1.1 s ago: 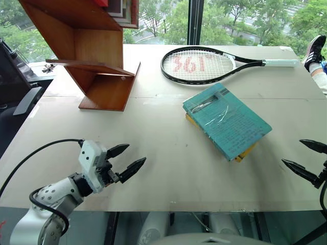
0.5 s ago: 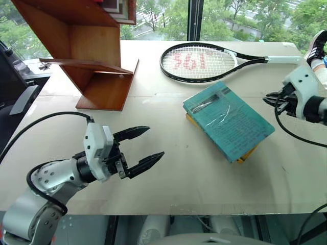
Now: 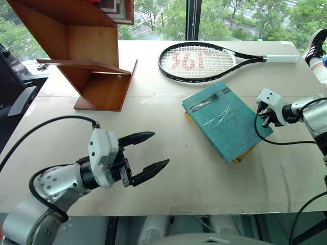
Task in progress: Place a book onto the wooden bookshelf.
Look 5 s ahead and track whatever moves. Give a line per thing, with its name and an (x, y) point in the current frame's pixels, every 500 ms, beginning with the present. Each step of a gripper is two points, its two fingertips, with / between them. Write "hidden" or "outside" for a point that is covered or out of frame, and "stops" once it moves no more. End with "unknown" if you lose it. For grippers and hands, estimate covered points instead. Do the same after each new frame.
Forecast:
teal book: (226, 120) (209, 124) (199, 124) (196, 122) (195, 121) (196, 121) (193, 119) (172, 97) (126, 34) (78, 52) (75, 57)
yellow paperback book: (223, 126) (211, 130) (205, 130) (205, 130) (206, 130) stops
left gripper: (155, 133)/(170, 159) (149, 135)/(163, 159) (141, 138)/(155, 160) (131, 135)/(145, 152) (133, 125)/(145, 135) (166, 120)/(168, 129) (179, 118)/(177, 122) (155, 98)/(154, 103) (105, 32)/(105, 40) (61, 42)/(62, 55) (46, 39)/(51, 65)
right gripper: (257, 115)/(257, 118) (245, 125)/(245, 128) (237, 124)/(236, 126) (227, 120)/(225, 124) (236, 118)/(231, 130) (249, 123)/(237, 147) (256, 124)/(242, 155) (249, 110)/(239, 142) (240, 95)/(232, 125) (238, 95)/(230, 127) (240, 85)/(232, 116)

